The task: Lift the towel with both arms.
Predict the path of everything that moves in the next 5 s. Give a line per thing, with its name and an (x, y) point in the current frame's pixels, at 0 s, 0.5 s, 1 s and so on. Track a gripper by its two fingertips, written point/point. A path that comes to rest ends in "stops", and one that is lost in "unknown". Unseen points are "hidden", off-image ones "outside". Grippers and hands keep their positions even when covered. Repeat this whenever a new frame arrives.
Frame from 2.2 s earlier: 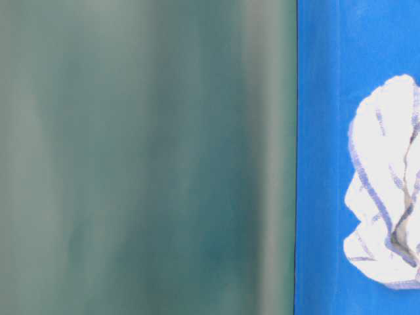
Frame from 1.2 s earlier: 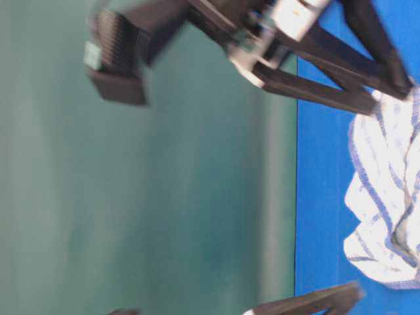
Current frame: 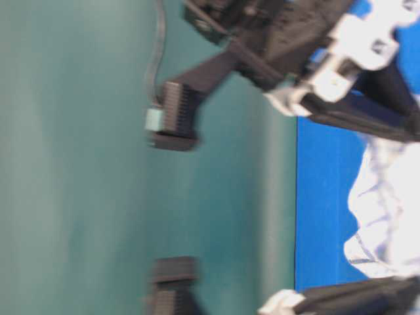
white towel with blue stripes: (391, 197) (255, 167) (130, 135) (118, 132) (188, 122) (336, 131) (397, 135) (397, 135) (398, 131) (399, 125) (339, 148)
left gripper: (419, 282)/(419, 286) (189, 292)/(192, 296) outside outside outside (136, 231)/(145, 238) (232, 200)/(253, 215) (380, 181)/(417, 184) (415, 181)/(419, 198) (419, 182)/(419, 185) (298, 223)/(302, 227)
right gripper: (417, 136)/(419, 134) (189, 125)/(194, 123) outside outside outside (160, 86)/(167, 70) (286, 51)/(312, 26) (408, 38)/(418, 17) (419, 42)/(419, 33) (419, 43)/(419, 41) (304, 72)/(309, 67)

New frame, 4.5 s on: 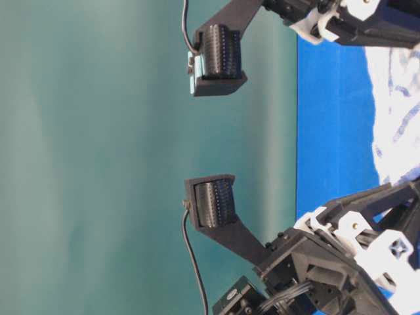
white towel with blue stripes: (399, 125) (339, 148) (174, 177) (48, 186) (30, 187) (135, 187) (264, 187) (390, 187) (393, 189) (396, 190) (392, 193)
left gripper: (419, 182)/(419, 185) (298, 223)/(301, 227) (107, 277)/(112, 284) outside outside outside outside (262, 256)/(282, 285) (362, 260)/(370, 283) (419, 265)/(419, 276) (419, 283)/(419, 290)
right gripper: (419, 43)/(419, 41) (304, 72)/(308, 67) (108, 106)/(114, 101) outside outside outside outside (292, 89)/(307, 80) (373, 100)/(379, 96) (419, 107)/(419, 107) (419, 113)/(419, 112)

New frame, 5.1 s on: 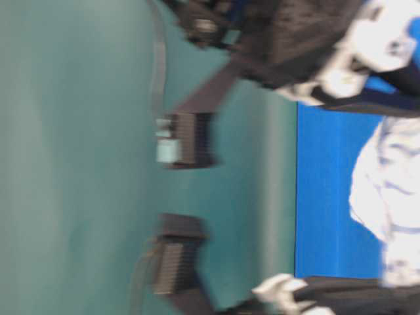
white towel with blue stripes: (391, 194) (245, 226) (95, 218) (50, 222) (133, 233) (243, 245) (354, 257) (377, 259) (379, 260) (380, 261) (342, 250)
left gripper: (419, 287)/(419, 294) (164, 273)/(168, 279) outside outside outside outside (184, 277)/(190, 303) (295, 293)/(318, 312) (388, 304)/(418, 314) (399, 305)/(418, 314) (407, 307)/(415, 314)
right gripper: (419, 115)/(419, 113) (192, 140)/(199, 137) outside outside outside outside (165, 130)/(173, 122) (296, 160)/(305, 154) (406, 208)/(412, 203) (414, 224)/(417, 220) (405, 213)/(412, 208)

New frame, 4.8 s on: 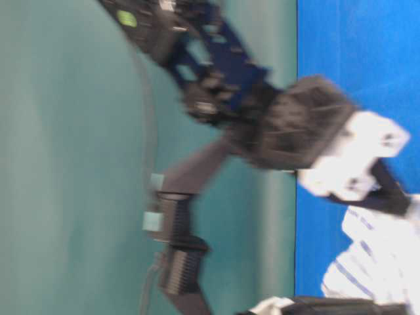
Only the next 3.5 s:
white towel with blue stripes: (379, 259) (277, 235) (175, 211) (72, 187) (135, 188) (377, 187) stops
left gripper: (407, 307)/(415, 314) outside outside outside outside outside (105, 240)/(116, 249) (222, 260)/(244, 276)
right gripper: (405, 213)/(412, 208) outside outside outside outside outside (72, 127)/(80, 115) (226, 119)/(233, 110)

